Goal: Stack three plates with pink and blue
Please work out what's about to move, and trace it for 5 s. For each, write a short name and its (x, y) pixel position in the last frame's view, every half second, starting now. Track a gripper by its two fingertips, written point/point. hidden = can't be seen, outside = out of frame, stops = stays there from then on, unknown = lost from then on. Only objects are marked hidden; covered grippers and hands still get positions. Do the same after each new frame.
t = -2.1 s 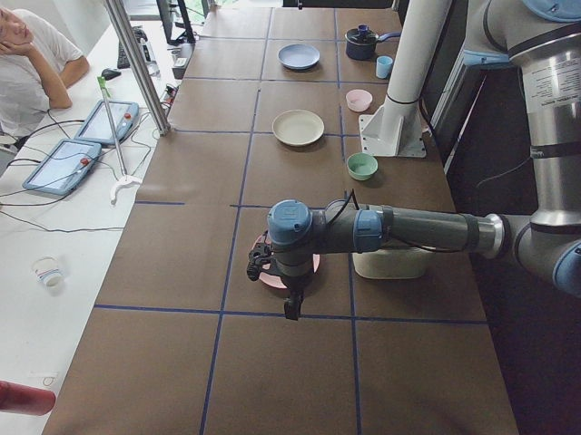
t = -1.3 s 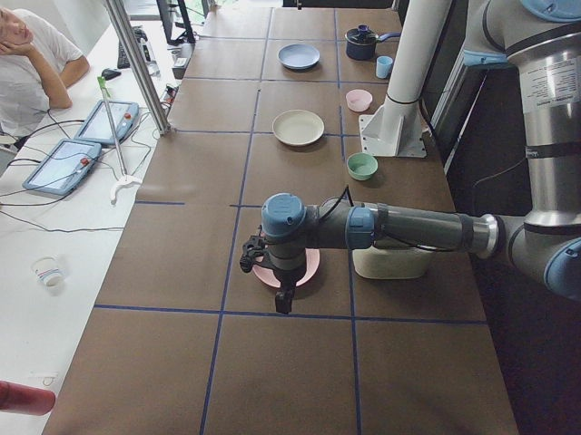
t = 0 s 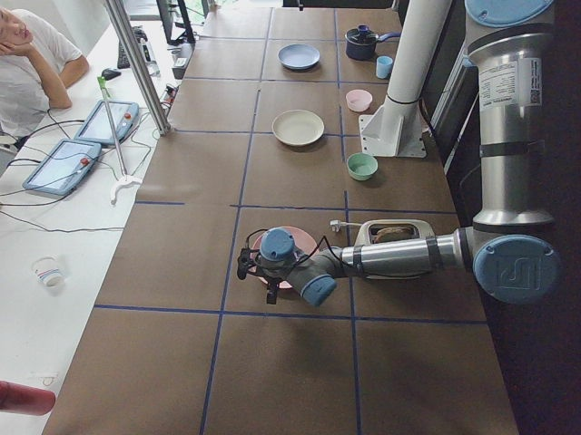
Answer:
pink plate: (286, 258) (286, 254) (287, 250) (279, 210) (282, 168) (293, 132) (295, 129) stops
robot's left gripper: (272, 297)/(276, 270) (278, 298)/(281, 274) (281, 285)/(281, 283) (278, 244)/(278, 243) (275, 189)/(275, 188) (289, 154)/(289, 153) (303, 143)/(303, 142) (304, 142)/(304, 141) (302, 145)/(301, 141) (286, 165)/(290, 147) (261, 214)/(274, 195)

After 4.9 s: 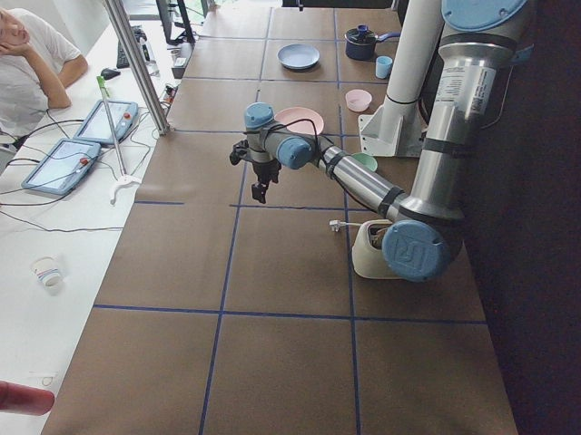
blue plate: (299, 56) (299, 56) (299, 56) (299, 56) (299, 56) (299, 56) (295, 57) (286, 61) (286, 82) (291, 112) (293, 116)
robot's left gripper: (264, 202)/(276, 184) (270, 284)/(284, 256) (299, 320)/(307, 286) stops
robot's right gripper: (304, 17)/(302, 11) (302, 16)/(300, 11) (300, 28)/(299, 22) (300, 45)/(302, 40) (302, 52)/(303, 48) (302, 54)/(302, 52) (301, 53)/(301, 52) (292, 51)/(292, 51) (290, 75)/(291, 74) (298, 100)/(299, 100) (301, 106)/(303, 105)

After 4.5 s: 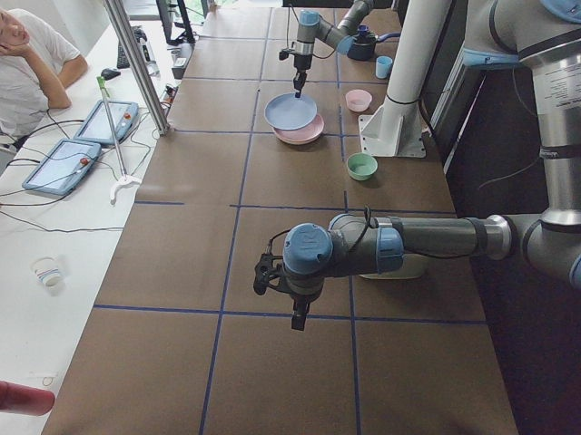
blue plate: (290, 111) (293, 116) (296, 120) stops
robot's left gripper: (300, 320)/(307, 286) (301, 322)/(307, 287) (299, 322)/(306, 288) (297, 323)/(304, 289) (298, 325)/(306, 292) (296, 323)/(304, 290) (297, 324)/(306, 291) (298, 325)/(307, 292) (299, 326)/(307, 293) (302, 332)/(310, 298) (305, 340)/(312, 306)
robot's right gripper: (298, 100)/(299, 100) (301, 106)/(303, 105) (292, 98)/(297, 92) (273, 65)/(275, 57) (282, 28)/(280, 21) (306, 12)/(303, 5) (311, 12)/(309, 5) stops

